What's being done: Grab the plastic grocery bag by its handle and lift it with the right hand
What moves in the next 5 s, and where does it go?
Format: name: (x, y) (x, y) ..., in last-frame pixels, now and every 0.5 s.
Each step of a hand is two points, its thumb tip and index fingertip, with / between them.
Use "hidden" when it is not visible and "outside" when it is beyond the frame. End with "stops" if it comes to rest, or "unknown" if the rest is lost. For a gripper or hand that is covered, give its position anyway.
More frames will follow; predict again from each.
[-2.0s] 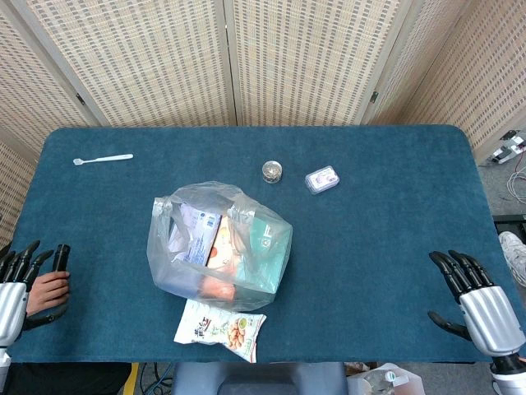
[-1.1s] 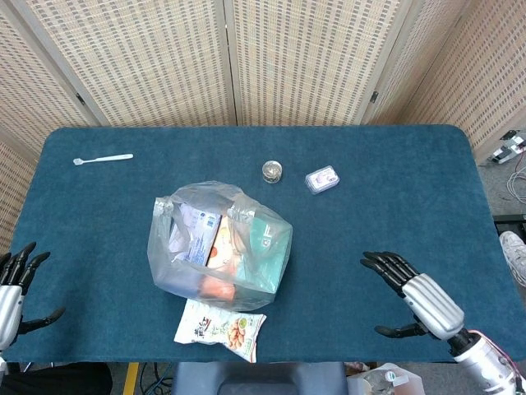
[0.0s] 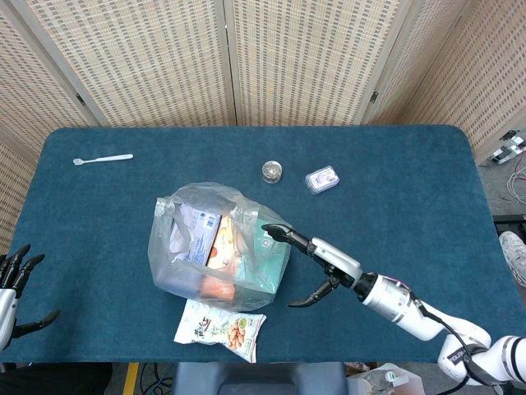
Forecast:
left robot hand: (59, 311)/(44, 255) (55, 312)/(39, 256) (49, 314)/(33, 258) (48, 296)/(31, 243) (70, 267)/(56, 216) (120, 240)/(118, 191) (157, 225)/(160, 187) (168, 221)/(174, 189) (167, 214)/(171, 191) (161, 209)/(158, 194) (164, 205)/(169, 166)
right robot hand: (288, 304)/(262, 227) (259, 295)/(233, 224) (242, 283)/(217, 221) (236, 278)/(212, 216) (238, 278)/(214, 216) (244, 280)/(220, 218) (246, 278)/(222, 217) stops

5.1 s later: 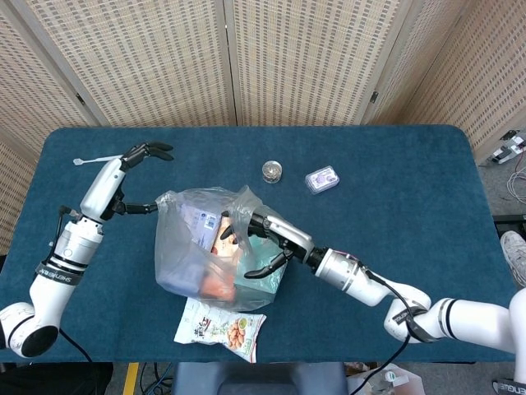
left robot hand: (165, 204)/(173, 159) (156, 198)/(161, 146) (146, 197)/(151, 145) (144, 197)/(148, 145) (148, 200)/(152, 148) (156, 208)/(162, 156) (174, 214)/(182, 163) (187, 219)/(197, 169) (198, 221)/(209, 172) (205, 221)/(216, 169) (205, 219)/(212, 161)
right robot hand: (244, 275)/(222, 214) (228, 280)/(202, 218) (208, 286)/(183, 215) (212, 286)/(186, 212) (196, 290)/(170, 216) (190, 288)/(165, 212) (186, 287)/(164, 212) (184, 286)/(158, 213) (182, 286)/(157, 214) (182, 285)/(156, 217) (183, 280)/(162, 230)

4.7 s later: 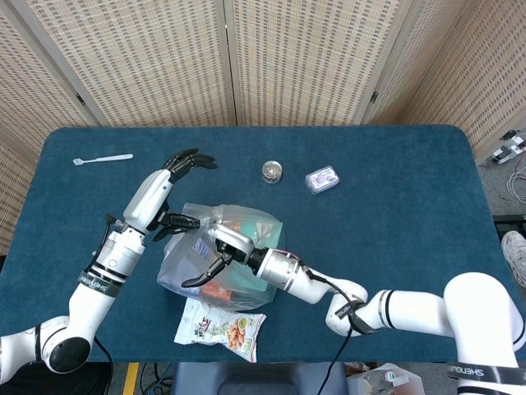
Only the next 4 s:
clear plastic grocery bag with groceries: (221, 257) (221, 256) (222, 255) (223, 254) (225, 250) (228, 246) (227, 242) (218, 238) (208, 235)
left robot hand: (207, 221)/(217, 167) (204, 217)/(209, 156) (178, 205)/(168, 139) (152, 194)/(130, 125) (133, 195)/(105, 126) (121, 203)/(92, 132) (114, 208)/(85, 137) (112, 211)/(82, 141) (112, 215)/(83, 144)
right robot hand: (182, 285)/(156, 219) (183, 276)/(165, 238) (187, 272)/(172, 237) (191, 266)/(179, 233) (200, 235)/(195, 216) (205, 211)/(203, 203) (201, 195)/(198, 195) (187, 183)/(184, 188) (175, 178)/(171, 183)

